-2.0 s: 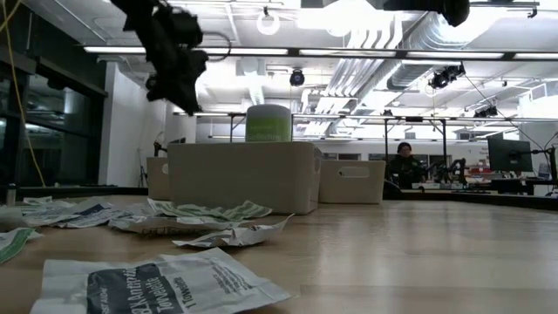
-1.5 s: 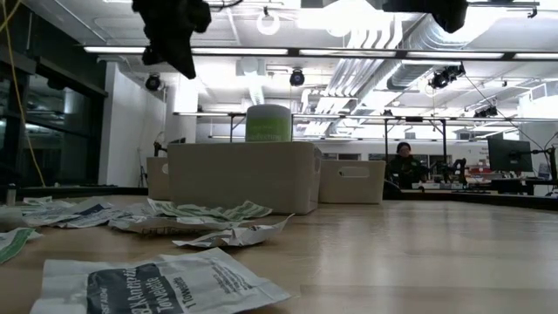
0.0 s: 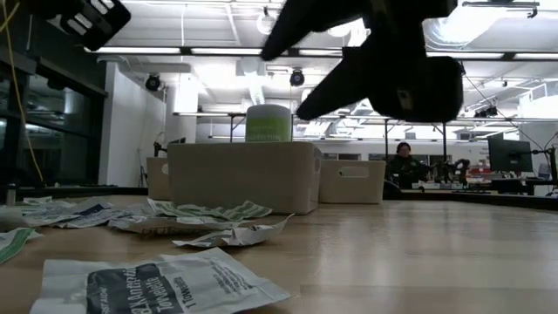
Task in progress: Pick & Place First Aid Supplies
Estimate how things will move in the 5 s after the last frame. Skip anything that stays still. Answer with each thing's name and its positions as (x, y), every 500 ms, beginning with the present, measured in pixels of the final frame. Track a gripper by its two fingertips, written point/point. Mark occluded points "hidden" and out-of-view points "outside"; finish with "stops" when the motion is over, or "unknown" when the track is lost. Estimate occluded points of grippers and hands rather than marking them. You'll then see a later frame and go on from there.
white antiseptic towelette packet: (157, 288) (157, 288) (157, 288) (157, 288) (160, 287) (173, 283) (170, 279) (168, 275) (167, 273) (166, 268) (212, 264)
robot's left gripper: (72, 7)/(72, 7) (64, 59)/(64, 59) (47, 155)/(47, 155) (54, 171)/(54, 171) (65, 272)/(65, 272) outside outside outside outside (81, 279)/(0, 302) (94, 117)/(54, 111)
robot's right gripper: (277, 50)/(306, 104) (289, 73)/(325, 120) (304, 108)/(341, 149) (304, 127)/(342, 168) (303, 125)/(342, 167) (294, 106)/(338, 168) (227, 190)/(282, 252) (217, 226)/(249, 260) (237, 251)/(238, 253) (246, 259)/(247, 259) (270, 245)/(270, 245)

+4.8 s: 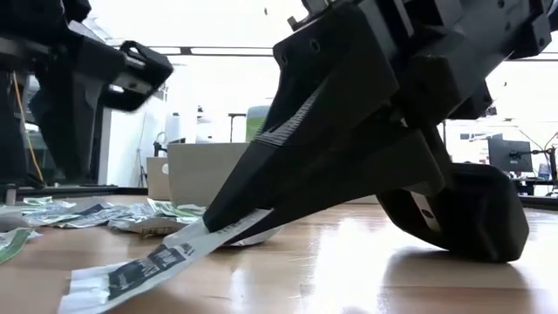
white antiseptic towelette packet: (164, 261) (283, 269) (361, 208) (440, 148) (472, 106) (436, 91) (399, 77) (363, 128) (352, 150) hidden hidden
robot's left gripper: (77, 175)/(23, 176) (116, 56)/(91, 48) (118, 33)/(102, 25) (102, 39)/(90, 28) (114, 33)/(105, 20) (150, 47)/(147, 37) (174, 70)/(174, 61) (174, 71)/(175, 62) (174, 74)/(176, 66) (173, 77)/(175, 68) (169, 78)/(171, 68)
robot's right gripper: (256, 258)/(256, 258) (329, 252)/(329, 252) (408, 243)/(408, 244) (477, 146)/(477, 146) (486, 86)/(486, 86) (428, 64)/(428, 64) (391, 78)/(391, 78) (369, 127)/(369, 127) (354, 151)/(354, 151) (347, 151)/(351, 153) (343, 122)/(349, 127)

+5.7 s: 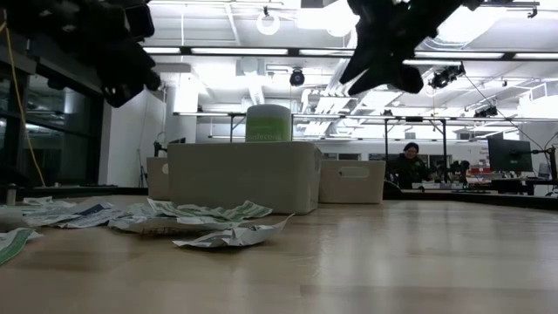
crumpled white towelette packet: (234, 235) (234, 235) (234, 235) (234, 235) (237, 235) (245, 235) (248, 235) (248, 235) (251, 233) (286, 223) (330, 211)
robot's left gripper: (156, 80)/(152, 66) (130, 69)/(119, 50) (116, 85)/(95, 60) (195, 118)/(194, 117) (194, 235)/(193, 235) (195, 269)/(195, 269) (190, 279)/(190, 279) (189, 281)/(189, 281) (190, 280)/(190, 280) (190, 280)/(190, 280) (158, 207)/(146, 204)
robot's right gripper: (342, 83)/(349, 92) (354, 63)/(362, 78) (328, 93)/(342, 119) (326, 114)/(342, 141) (327, 117)/(343, 143) (321, 107)/(338, 135) (322, 140)/(341, 169) (283, 173)/(303, 204) (265, 204)/(292, 231) (278, 226)/(281, 229) (298, 236)/(298, 236)

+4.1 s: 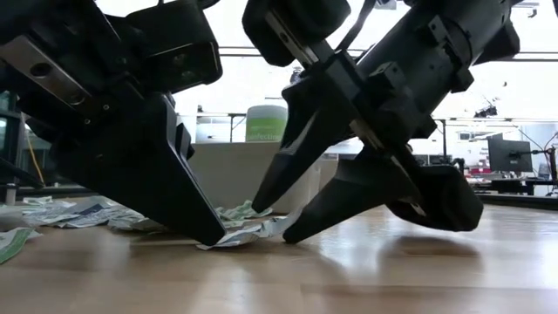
crumpled white towelette packet: (251, 233) (295, 221) (338, 209) (371, 147) (374, 103) (354, 145) hidden hidden hidden hidden hidden
robot's left gripper: (191, 280)/(191, 280) (190, 281)/(189, 281) (155, 157)/(143, 151) (173, 30)/(167, 19) outside outside (237, 4)/outside (231, 27)/(235, 18) (229, 109)/(231, 102) (216, 175)/(215, 173) (225, 191)/(226, 191)
robot's right gripper: (263, 208)/(289, 234) (279, 227)/(280, 228) (318, 232)/(318, 232) (407, 117)/(407, 117) (382, 96)/(382, 96) (355, 139)/(355, 139) (357, 164)/(357, 164) (355, 155)/(358, 156) (358, 117)/(361, 121) (374, 107)/(379, 111) (396, 112)/(402, 117)

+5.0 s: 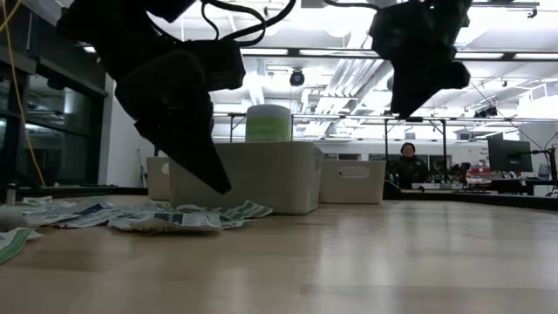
green and white wrapped bandage: (225, 212) (224, 215) (223, 219) (222, 221) (221, 221) (223, 221) (218, 220) (211, 220) (204, 220) (207, 220) (213, 220)
green and white wrapped bandage: (199, 221) (193, 224) (187, 227) (183, 229) (183, 229) (183, 229) (181, 228) (179, 227) (177, 226) (182, 227) (189, 228)
white and navy towelette packet: (166, 223) (131, 228) (97, 233) (72, 236) (70, 236) (70, 236) (65, 236) (59, 236) (54, 236) stops
beige plastic bin: (244, 178) (249, 178) (254, 178) stops
robot's left gripper: (225, 191)/(226, 191) (217, 233)/(216, 235) (171, 256)/(160, 259) (155, 261)/(141, 265) (156, 261)/(142, 265) (158, 261)/(144, 264) (160, 260)/(146, 263) (161, 257)/(147, 260) (161, 199)/(147, 198) (163, 202)/(150, 202) (177, 232)/(167, 234)
robot's right gripper: (396, 112)/(402, 117) (413, 101)/(420, 107) (386, 51)/(394, 65) (286, 162)/(300, 178) (281, 199)/(296, 214) (259, 191)/(284, 216) (267, 204)/(278, 215) (273, 210)/(274, 211) (277, 214)/(277, 214) (273, 210)/(281, 218) (265, 197)/(284, 217)

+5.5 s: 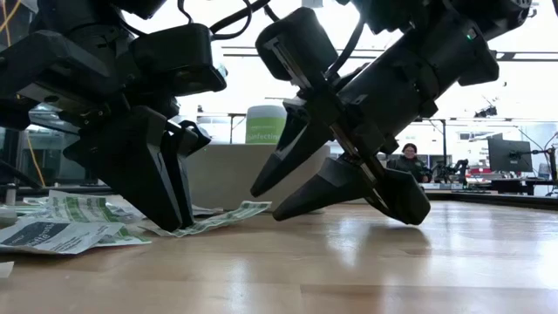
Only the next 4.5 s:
green and white wrapped bandage: (217, 220) (217, 220) (216, 220) (219, 221) (225, 221) (236, 195) (295, 115) (292, 43) (297, 15) (296, 11)
green and white wrapped bandage: (192, 228) (192, 228) (192, 228) (194, 227) (206, 227) stops
robot's left gripper: (179, 232)/(169, 234) (179, 232)/(169, 234) (179, 232)/(169, 234) (186, 228)/(176, 230) (191, 195)/(181, 196) (182, 155)/(175, 156) (186, 93)/(182, 93) (219, 55)/(219, 53) (270, 10)/outside (282, 22)/outside
robot's right gripper: (257, 189)/(275, 209) (255, 189)/(272, 208) (260, 196)/(263, 199) (263, 199)/(263, 200) (272, 209)/(272, 209) (275, 166)/(275, 166) (323, 85)/(323, 85) (316, 27)/(316, 27) outside (321, 0)/(321, 0)

